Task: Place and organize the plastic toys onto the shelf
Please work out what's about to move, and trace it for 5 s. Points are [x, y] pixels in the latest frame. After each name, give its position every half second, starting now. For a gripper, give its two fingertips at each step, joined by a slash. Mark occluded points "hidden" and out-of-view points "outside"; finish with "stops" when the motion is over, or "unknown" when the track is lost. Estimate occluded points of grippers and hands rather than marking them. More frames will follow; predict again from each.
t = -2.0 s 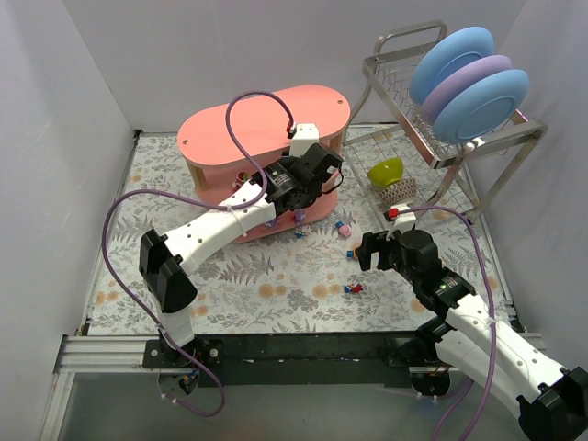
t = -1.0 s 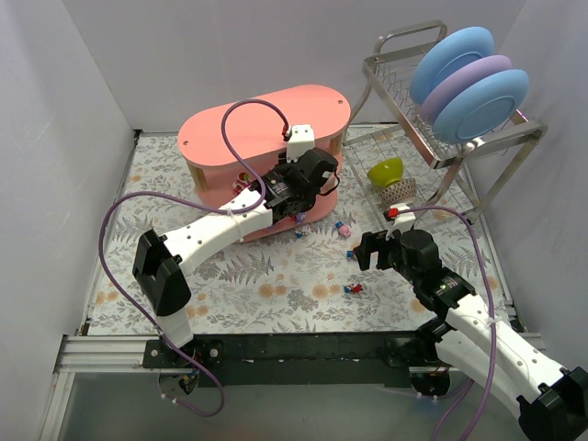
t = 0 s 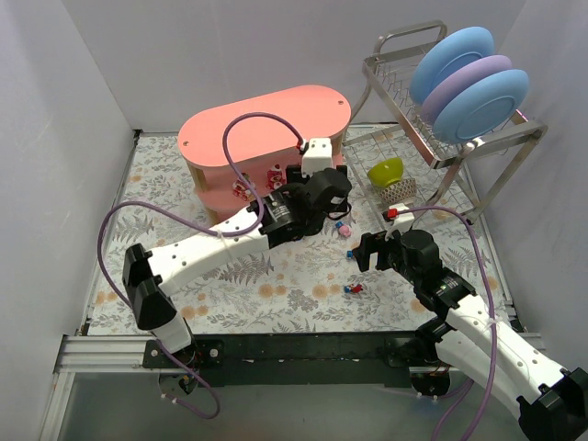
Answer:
robot's left gripper: [307, 189]/[336, 189] [306, 244]/[339, 250] [327, 265]/[352, 274] [343, 265]/[358, 276] [352, 272]/[362, 282] [353, 282]/[361, 292] [351, 282]/[359, 293] [348, 279]/[359, 290] [344, 278]/[355, 289] [342, 278]/[351, 287] [343, 282]/[350, 289]
robot's right gripper: [353, 249]/[380, 241] [353, 253]/[379, 244] [357, 261]/[383, 253] [375, 251]/[405, 247] [392, 243]/[424, 244] [393, 243]/[425, 243] [392, 243]/[424, 243] [391, 243]/[423, 243] [392, 243]/[423, 243] [395, 244]/[427, 244] [396, 245]/[428, 245]

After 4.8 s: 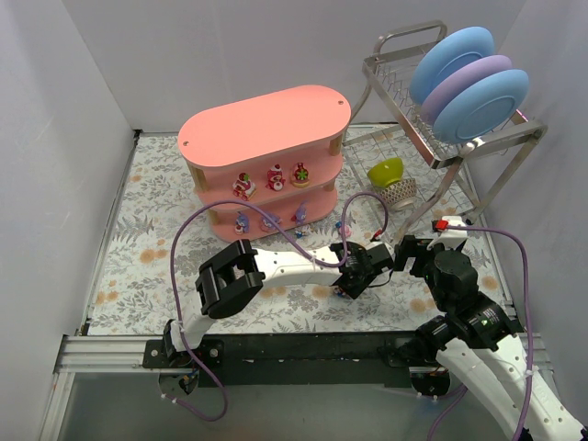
robot's left gripper: [342, 281]/[351, 289] [341, 281]/[348, 287] [335, 245]/[344, 250] [338, 172]/[350, 175] [282, 117]/[295, 118] [205, 114]/[219, 110] [204, 130]/[217, 126] [202, 128]/[214, 124] [205, 129]/[217, 126] [206, 131]/[219, 128] [203, 135]/[225, 131]
robot's right gripper: [395, 245]/[428, 245] [395, 246]/[427, 245] [394, 242]/[426, 241] [392, 242]/[423, 241] [387, 243]/[419, 240] [381, 245]/[411, 240] stops

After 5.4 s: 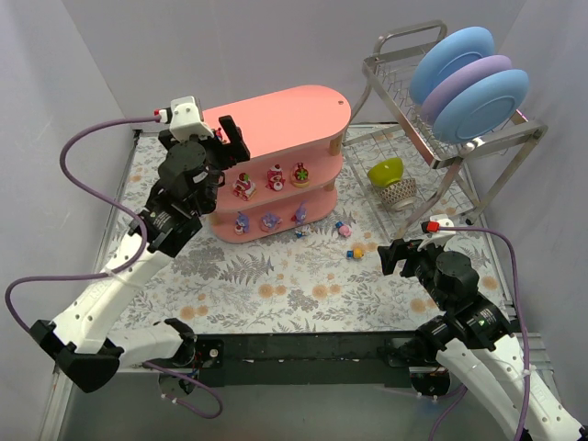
yellow-hooded cat figurine: [355, 254] hidden hidden hidden hidden [358, 253] [346, 257] [327, 260] [324, 252] [332, 250] [334, 249]
robot's left gripper: [201, 136]/[238, 128] [280, 197]/[319, 202] [317, 244]/[347, 258] [330, 243]/[354, 256] [340, 249]/[354, 257] [349, 254]/[353, 256] [341, 260]/[345, 262] [316, 266]/[320, 266] [322, 263]/[325, 262] [331, 260]/[334, 259] [333, 260]/[335, 259]
robot's right gripper: [379, 247]/[408, 240] [378, 246]/[408, 239] [379, 245]/[408, 239] [381, 244]/[411, 238] [381, 245]/[410, 239] [381, 245]/[410, 240] [379, 246]/[408, 240] [359, 258]/[383, 246] [339, 262]/[354, 246] [330, 262]/[342, 245] [329, 260]/[339, 244]

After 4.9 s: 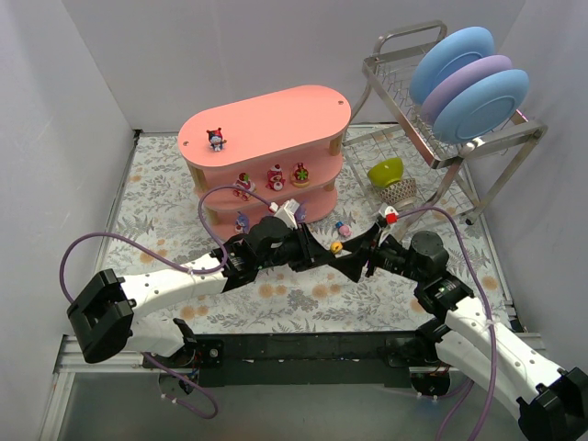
yellow-hooded cat figurine: [334, 249] [335, 250] [337, 241] [340, 231] [337, 165] [334, 114] hidden hidden hidden hidden [322, 109]
robot's left gripper: [333, 260]/[335, 259] [333, 261]/[336, 260] [333, 261]/[336, 260] [311, 257]/[332, 251] [269, 233]/[300, 233] [257, 241]/[290, 244] [255, 244]/[288, 246] stops
robot's right gripper: [329, 260]/[339, 245] [329, 255]/[338, 242] [330, 251]/[336, 242] [333, 236]/[341, 227] [335, 166]/[347, 158] [323, 113]/[337, 105] [314, 110]/[327, 103] [315, 108]/[329, 101] [314, 108]/[329, 100] [309, 114]/[332, 102] [327, 128]/[358, 112]

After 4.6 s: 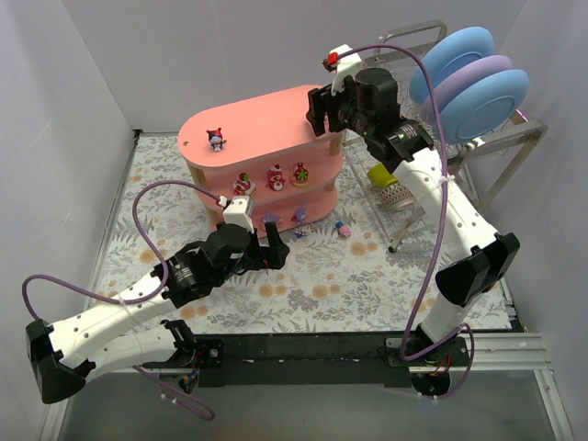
pink and blue figurine: [343, 229] [343, 229] [343, 229] hidden hidden hidden hidden hidden [324, 251] stops
robot's left gripper: [255, 246]/[288, 248] [257, 248]/[289, 248] [258, 253]/[290, 252] [258, 257]/[290, 254] [258, 259]/[290, 257] [259, 260]/[291, 258] [266, 261]/[298, 268] [279, 257]/[306, 281] [300, 244]/[323, 274] [315, 250]/[328, 273] [319, 253]/[327, 270]
robot's right gripper: [307, 115]/[333, 102] [340, 144]/[372, 128] [340, 231]/[363, 218] [337, 239]/[355, 228] [339, 238]/[351, 231] [340, 234]/[347, 230] [337, 248]/[344, 245] [330, 259]/[337, 256] [325, 259]/[330, 257] stops

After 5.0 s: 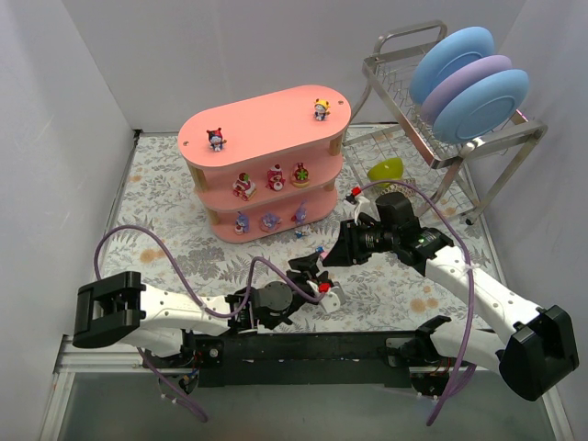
pink and blue figurine: [322, 253] [322, 252] [322, 254] [322, 255] hidden [322, 254] [322, 254] [317, 252] [309, 247] [306, 233] [317, 193]
robot's left gripper: [319, 253]/[327, 270] [320, 251]/[327, 268] [319, 248]/[328, 266] [321, 251]/[329, 271] [327, 250]/[332, 268] [326, 252]/[328, 261] [324, 251]/[326, 260] [311, 245]/[316, 254] [304, 241]/[313, 248] [302, 235]/[311, 236] [313, 196]/[324, 196]
robot's right gripper: [323, 262]/[328, 260] [322, 262]/[327, 260] [322, 263]/[326, 262] [322, 264]/[327, 262] [322, 264]/[327, 263] [323, 264]/[328, 263] [322, 264]/[329, 262] [321, 261]/[331, 256] [327, 246]/[338, 237] [328, 248]/[337, 236] [333, 248]/[344, 235]

